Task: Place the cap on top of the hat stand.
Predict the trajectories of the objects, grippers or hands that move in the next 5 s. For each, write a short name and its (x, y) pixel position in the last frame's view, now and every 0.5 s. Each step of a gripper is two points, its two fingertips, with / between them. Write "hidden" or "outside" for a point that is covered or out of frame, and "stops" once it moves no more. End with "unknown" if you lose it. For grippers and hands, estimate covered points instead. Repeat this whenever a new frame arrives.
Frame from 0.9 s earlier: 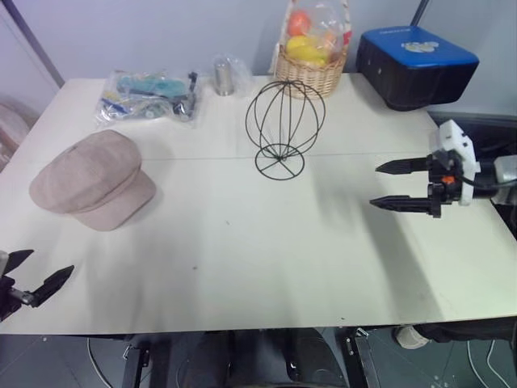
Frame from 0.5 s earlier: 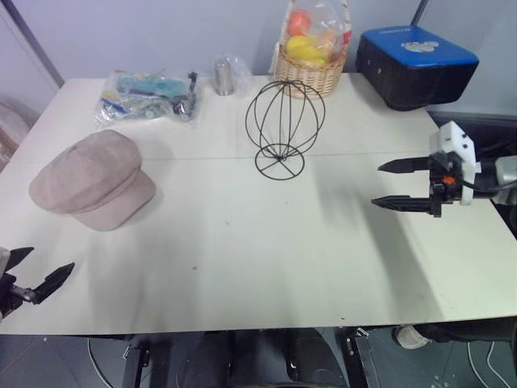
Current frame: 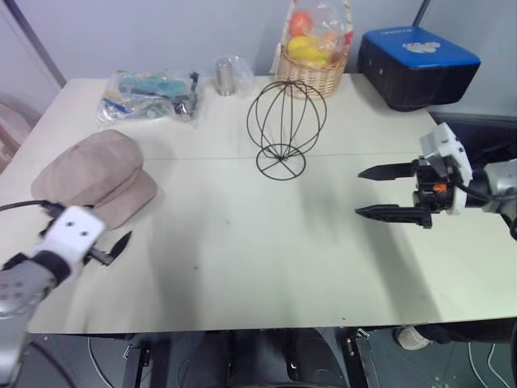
beige newsboy cap: (93, 179) (93, 179) (99, 175) (174, 156) (249, 138) (308, 124) (305, 125) (292, 124) (290, 124) (279, 129) (279, 130)
left gripper: (92, 210)/(132, 231) (120, 196)/(150, 217) (129, 183)/(139, 195) (189, 168)/(195, 179) (249, 154)/(251, 164) (299, 139)/(296, 162) (258, 145)/(263, 182) (190, 154)/(202, 186) (192, 145)/(204, 175) (194, 143)/(206, 173) (195, 135)/(208, 166)
right gripper: (358, 175)/(355, 211) (326, 167)/(331, 217) (326, 161)/(323, 209) (349, 156)/(339, 199) (372, 150)/(355, 190) (393, 150)/(366, 183) (381, 173)/(351, 205) (302, 152)/(282, 190) (279, 154)/(275, 171) (284, 160)/(284, 169) (292, 158)/(285, 182)

